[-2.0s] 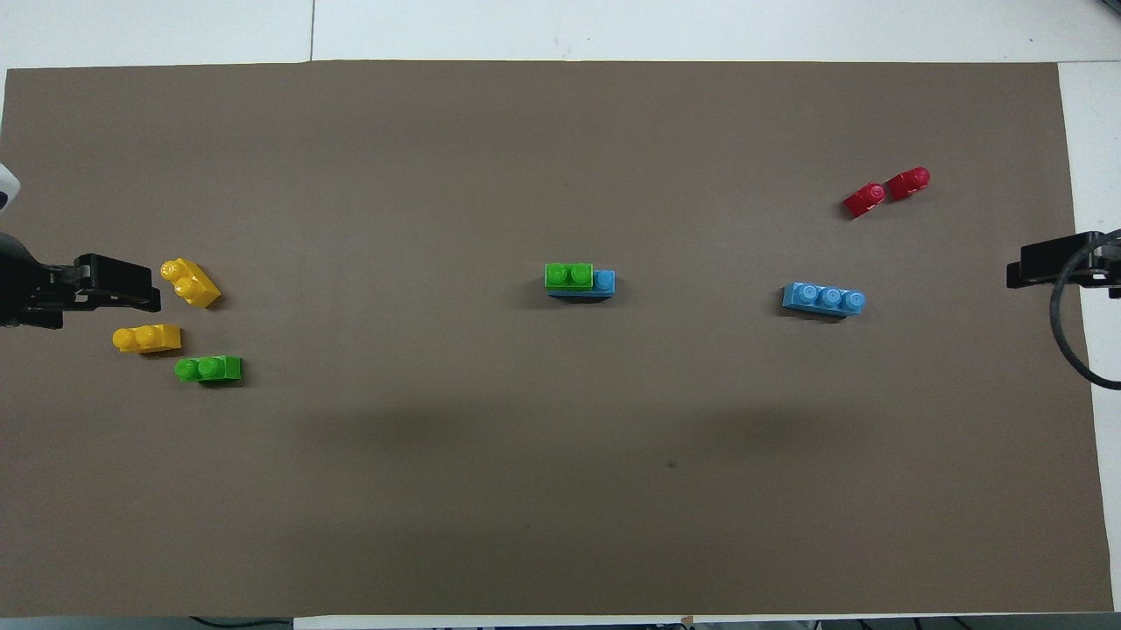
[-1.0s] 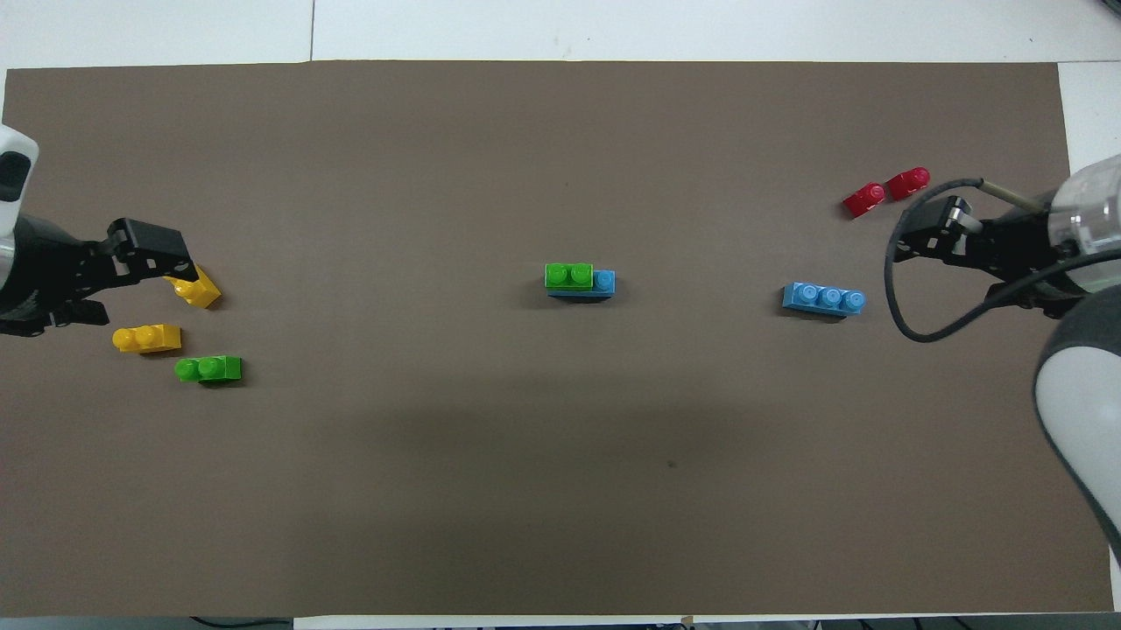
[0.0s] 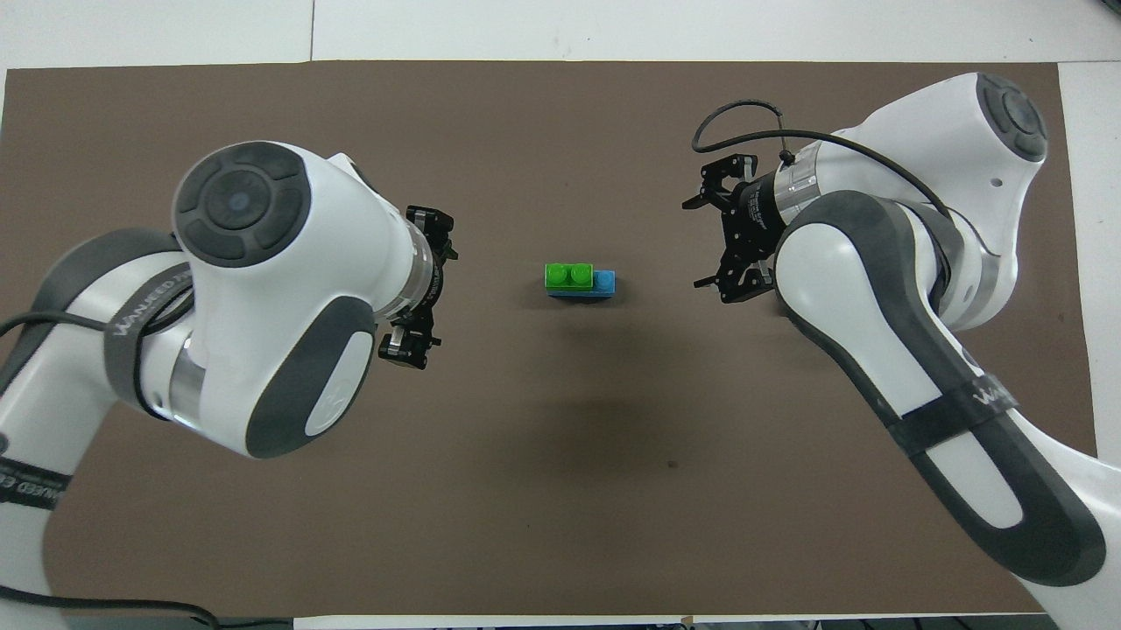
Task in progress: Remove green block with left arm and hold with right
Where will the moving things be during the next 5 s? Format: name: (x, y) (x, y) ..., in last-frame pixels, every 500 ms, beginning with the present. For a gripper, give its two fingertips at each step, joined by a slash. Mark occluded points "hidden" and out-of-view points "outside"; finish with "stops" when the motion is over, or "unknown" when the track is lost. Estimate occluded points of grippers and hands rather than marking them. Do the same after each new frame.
green block: (569, 277) (569, 277) (569, 277) (569, 277) hidden hidden hidden hidden hidden hidden (450, 256)
robot's left gripper: (445, 256)/(429, 335) (494, 255)/(489, 328) (532, 239)/(534, 306) (543, 230)/(550, 295) (556, 251)/(564, 314) (558, 254)/(567, 317) (558, 254)/(567, 316) (554, 256)/(562, 318) (552, 268)/(557, 306) (551, 274)/(554, 297) (483, 237)/(486, 264)
robot's right gripper: (702, 281)/(690, 209) (649, 289)/(642, 225) (636, 297)/(630, 235) (622, 311)/(617, 250) (610, 313)/(605, 253) (611, 310)/(607, 256) (601, 298)/(599, 276) stops

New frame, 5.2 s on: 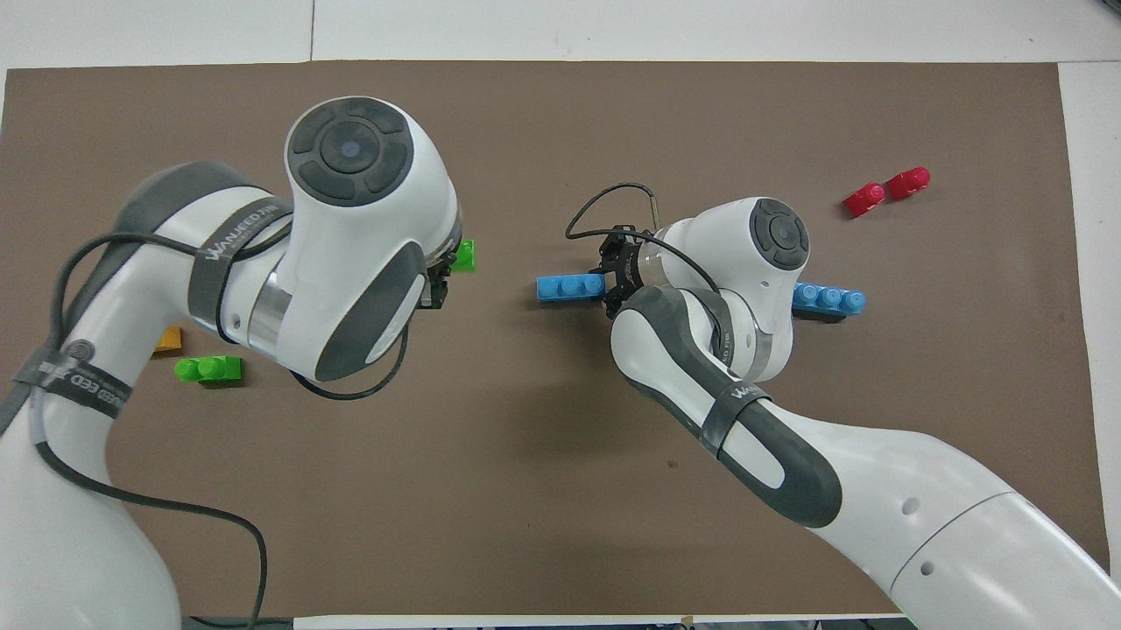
green block: (450, 256) (326, 272) (266, 293) (263, 304) stops
long blue block: (571, 289) (571, 289) (571, 289) (571, 289) (571, 289) (586, 281) (664, 249) (765, 210) (775, 214) (786, 215) (786, 215)
robot's left gripper: (442, 241)/(442, 268) (300, 246)/(288, 269) (259, 278)/(242, 296) (270, 286)/(252, 300) (267, 286)/(243, 301) (275, 272)/(220, 305) (237, 243)/(175, 282) (187, 254)/(108, 292) (173, 293)/(83, 314) (161, 299)/(69, 320) (166, 291)/(74, 311)
robot's right gripper: (598, 297)/(595, 275) (598, 297)/(595, 275) (598, 297)/(595, 275) (598, 297)/(595, 275) (598, 297)/(595, 275) (601, 298)/(597, 276) (730, 231)/(725, 207) (789, 218)/(781, 195) (797, 219)/(789, 197) (810, 218)/(802, 197) (812, 217)/(803, 196)

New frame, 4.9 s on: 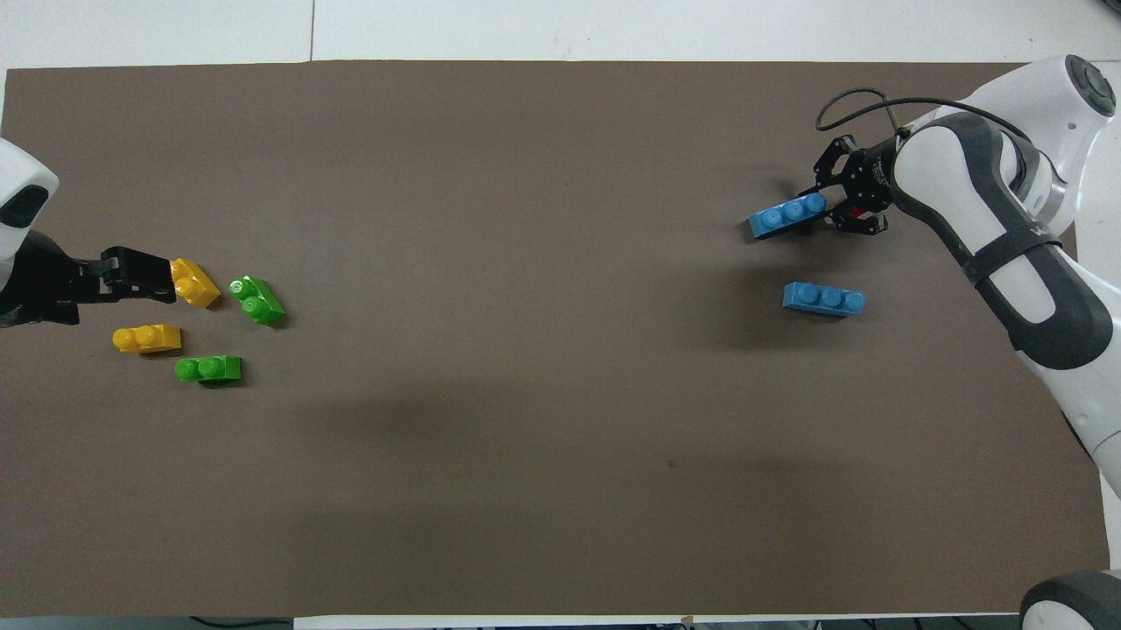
robot's left gripper: (165, 291)/(73, 312) (151, 286)/(55, 306) (153, 284)/(59, 302) (148, 283)/(53, 296) stops
robot's right gripper: (812, 217)/(803, 196) (811, 226)/(798, 192) (851, 216)/(822, 157) (947, 205)/(887, 154) (1050, 258)/(958, 248) (1057, 296)/(956, 296) (1095, 290)/(994, 292) (1070, 289)/(970, 299) (1094, 292)/(996, 297) (1112, 299)/(1013, 302) outside/(1025, 302)

